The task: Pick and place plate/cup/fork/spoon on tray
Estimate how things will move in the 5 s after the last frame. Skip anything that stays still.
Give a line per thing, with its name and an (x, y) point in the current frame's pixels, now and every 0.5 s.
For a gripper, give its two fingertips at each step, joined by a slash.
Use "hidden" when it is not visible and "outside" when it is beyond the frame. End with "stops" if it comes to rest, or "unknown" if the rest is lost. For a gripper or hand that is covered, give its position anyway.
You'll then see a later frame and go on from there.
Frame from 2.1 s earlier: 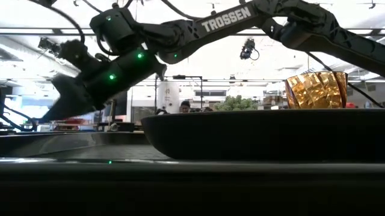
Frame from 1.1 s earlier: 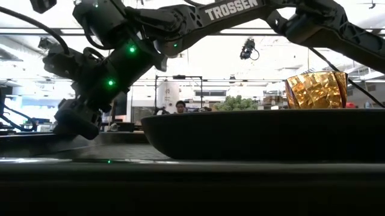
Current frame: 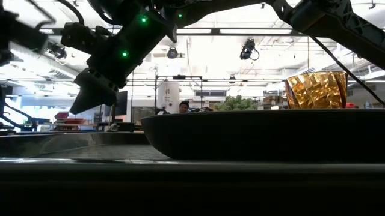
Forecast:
robot's left gripper: outside outside outside outside outside outside outside outside (28, 17)/(27, 16) outside outside
robot's right gripper: (71, 112)/(78, 103) (89, 120)/(93, 110) (59, 98)/(65, 89) (47, 89)/(53, 82) (50, 64)/(56, 60) (49, 57)/(55, 53) (55, 52)/(60, 49) (41, 43)/(46, 42) (14, 19)/(25, 20) outside/(9, 61) (39, 97)/(49, 94)

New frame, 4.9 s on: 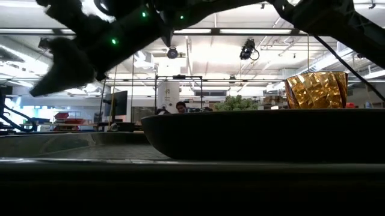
robot's left gripper: outside (26, 29)/(26, 28) outside outside outside outside outside (30, 149)/(33, 149) (17, 118)/(17, 118) (8, 70)/(7, 68) (23, 51)/(23, 50)
robot's right gripper: (29, 92)/(40, 90) (61, 92)/(70, 90) (65, 115)/(76, 118) (68, 105)/(80, 110) (63, 105)/(75, 111) (64, 109)/(76, 114) (96, 106)/(106, 108) (97, 105)/(106, 107) (76, 91)/(86, 97) (64, 88)/(76, 94) (23, 51)/(39, 59)

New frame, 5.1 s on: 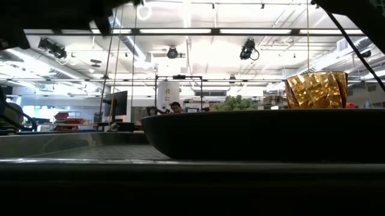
spoon with wooden handle: hidden hidden hidden hidden hidden hidden hidden (37, 131) (37, 107) (47, 100) (62, 129)
robot's left gripper: (27, 45)/(27, 45) (32, 42)/(32, 41) (32, 47)/(32, 46) (32, 47)/(31, 46) (28, 48)/(28, 47) (24, 49)/(24, 48) (24, 51)/(24, 50) (24, 51)/(24, 50) (18, 52)/(18, 51) stops
robot's right gripper: (7, 21)/(26, 32) (18, 82)/(34, 83) (41, 122)/(53, 119) (66, 135)/(77, 134) (68, 137)/(79, 138) (71, 138)/(77, 138) (69, 133)/(71, 133) (71, 124)/(71, 124) (71, 97)/(71, 97) (110, 81)/(110, 81) (137, 102)/(137, 102)

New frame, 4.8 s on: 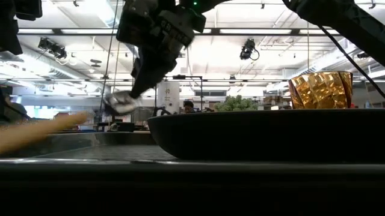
spoon with wooden handle: (54, 125) (69, 133) (69, 134) (68, 140) (68, 146) (67, 149) (67, 149) (69, 149) (76, 148) (82, 148) (82, 148)
robot's left gripper: (19, 51)/(19, 50) (20, 50)/(20, 49) (20, 49)/(20, 48) (19, 47)/(19, 46) (20, 47)/(19, 47) (22, 47)/(22, 46) (22, 47)/(22, 46) (25, 46)/(24, 45) (25, 38)/(24, 37) (25, 36)/(25, 35) outside
robot's right gripper: (129, 93)/(129, 93) (139, 104)/(139, 104) (139, 104)/(138, 105) (132, 103)/(131, 106) (105, 91)/(104, 95) (62, 67)/(66, 70) (87, 106)/(92, 103) (114, 144)/(120, 133) (120, 142)/(125, 132) (119, 138)/(121, 127) (127, 109)/(128, 99)

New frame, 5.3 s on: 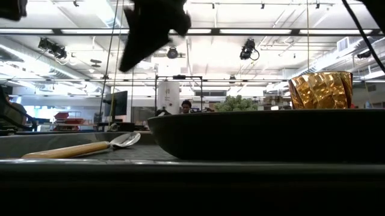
robot's left gripper: outside outside outside outside outside outside (5, 137)/outside (12, 143)/(9, 121) (2, 158)/outside outside outside
robot's right gripper: (122, 75)/(124, 67) (87, 38)/(94, 35) (87, 42)/(93, 39) (71, 30)/(79, 30) (62, 24)/(73, 25) (53, 16)/(67, 21) (44, 9)/(60, 16) (40, 4)/(57, 13) outside/(54, 8) outside/(50, 4) outside/(49, 3)

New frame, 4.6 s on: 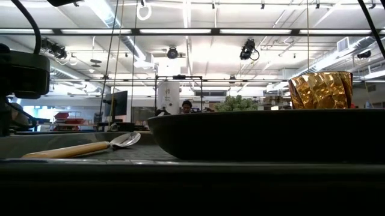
fork with orange handle: hidden hidden hidden hidden hidden hidden hidden hidden (98, 106) (114, 142) (125, 147)
robot's left gripper: outside outside outside outside outside outside (69, 50)/(69, 50) (121, 67)/(121, 66) (167, 90)/(167, 89) (171, 116)/(171, 116) (170, 132)/(171, 130)
robot's right gripper: outside/(49, 3) outside/(49, 3) outside/(49, 3) outside/(49, 3) outside/(49, 3) outside/(49, 3) (93, 7)/(99, 8) outside outside outside outside

